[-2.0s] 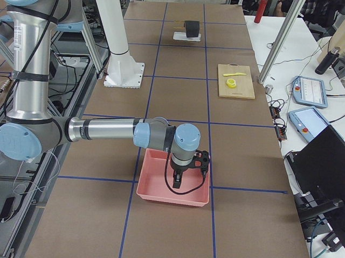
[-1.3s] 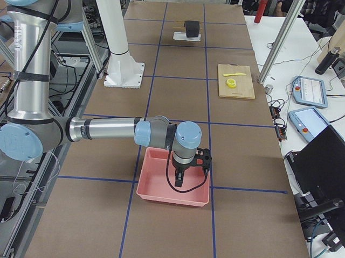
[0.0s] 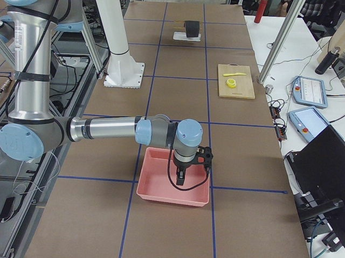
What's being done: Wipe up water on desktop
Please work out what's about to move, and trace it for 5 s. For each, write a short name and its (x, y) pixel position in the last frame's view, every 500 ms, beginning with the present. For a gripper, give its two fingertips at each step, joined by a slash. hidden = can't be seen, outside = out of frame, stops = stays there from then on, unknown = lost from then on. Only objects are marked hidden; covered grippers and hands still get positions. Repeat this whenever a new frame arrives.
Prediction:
robot's left gripper: outside outside outside (200, 1)/(201, 5) (194, 13)/(194, 17) (190, 19)/(190, 23) (190, 21)/(190, 24) (190, 22)/(190, 25) (191, 22)/(191, 22) (192, 20)/(192, 20) (193, 19)/(193, 19)
robot's right gripper: (181, 162)/(179, 181) (181, 159)/(180, 178) (183, 159)/(182, 178) (184, 159)/(184, 178) (187, 158)/(186, 177) (189, 155)/(188, 174) (191, 153)/(191, 172) (193, 152)/(193, 171) stops

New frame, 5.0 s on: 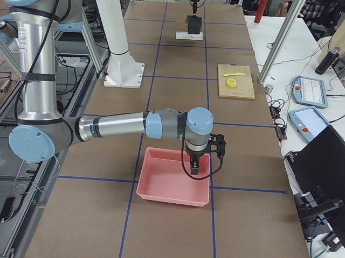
dark grey cloth: (195, 25) (201, 23) (208, 20) (209, 24) (205, 35) (201, 45) (197, 52) (194, 59) (191, 64) (191, 65) (190, 71)
robot's left gripper: (193, 19)/(193, 19) (200, 10)/(200, 10) (209, 8)/(210, 8) (210, 18)/(210, 18) (205, 30)/(206, 30) (198, 41)/(199, 41) (195, 49)/(195, 49) (193, 55)/(193, 55) (191, 58)/(192, 58) (191, 58)/(192, 58) (192, 57)/(196, 58)
robot's right gripper: (194, 151)/(194, 170) (194, 148)/(195, 167) (198, 131)/(203, 149) (211, 98)/(219, 113) (203, 73)/(213, 84) (191, 63)/(202, 72) (182, 58)/(193, 66) (180, 58)/(191, 66) (181, 59)/(189, 64) (184, 61)/(186, 62) (184, 61)/(185, 61)

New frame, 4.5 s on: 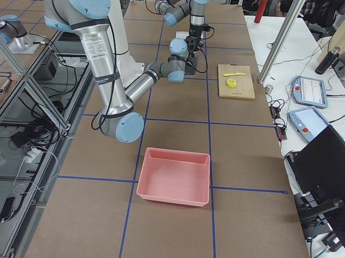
dark grey cloth: (191, 64) (190, 71) (189, 77) (190, 90) (192, 110) (191, 121) (190, 130) (184, 126) (179, 116) (177, 111) (175, 106)
robot's left gripper: (191, 58)/(192, 58) (192, 57)/(195, 58) (194, 51)/(204, 53) (201, 42)/(212, 43) (205, 33)/(215, 35) (205, 21)/(213, 23) (203, 14)/(209, 17) stops
robot's right gripper: (184, 61)/(186, 62) (185, 61)/(185, 61) (183, 65)/(184, 65) (185, 86)/(185, 86) (190, 102)/(190, 102) (191, 120)/(191, 120) (186, 128)/(186, 128) (179, 121)/(180, 121) (172, 102)/(172, 103) (165, 91)/(165, 91) (174, 97)/(174, 97)

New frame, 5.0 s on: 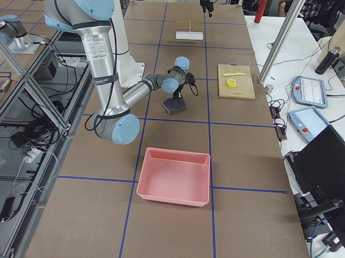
dark grey cloth: (175, 105) (184, 117) (192, 128) (191, 126) (185, 120) (167, 109) (168, 106) (180, 106) (201, 107) (209, 113) (210, 123)
robot's right gripper: (174, 98)/(175, 99) (186, 112)/(186, 112) (195, 123)/(195, 124) (193, 120)/(193, 120) (181, 112)/(181, 112) (163, 100)/(163, 100) (165, 95)/(165, 95) (182, 101)/(182, 101) (201, 102)/(201, 102) (216, 95)/(217, 95) (217, 108)/(217, 108)

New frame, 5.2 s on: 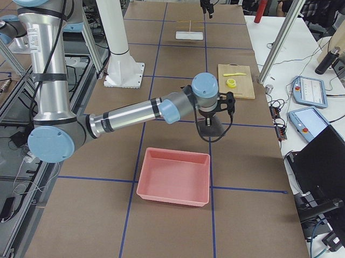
dark grey cloth: (211, 126) (196, 147) (181, 169) (173, 179) stops
robot's left gripper: (204, 15)/(209, 19) (204, 15)/(209, 19) (204, 14)/(209, 19) (201, 12)/(206, 17) (199, 2)/(203, 7) outside outside/(196, 2) outside/(195, 2) outside/(195, 2) outside outside
robot's right gripper: (208, 119)/(208, 120) (183, 155)/(183, 155) (173, 164)/(173, 166) (170, 165)/(171, 178) (172, 163)/(173, 181) (172, 162)/(173, 181) (172, 162)/(172, 181) (172, 164)/(172, 183) (182, 164)/(182, 183) (191, 164)/(191, 182) (193, 165)/(193, 184)

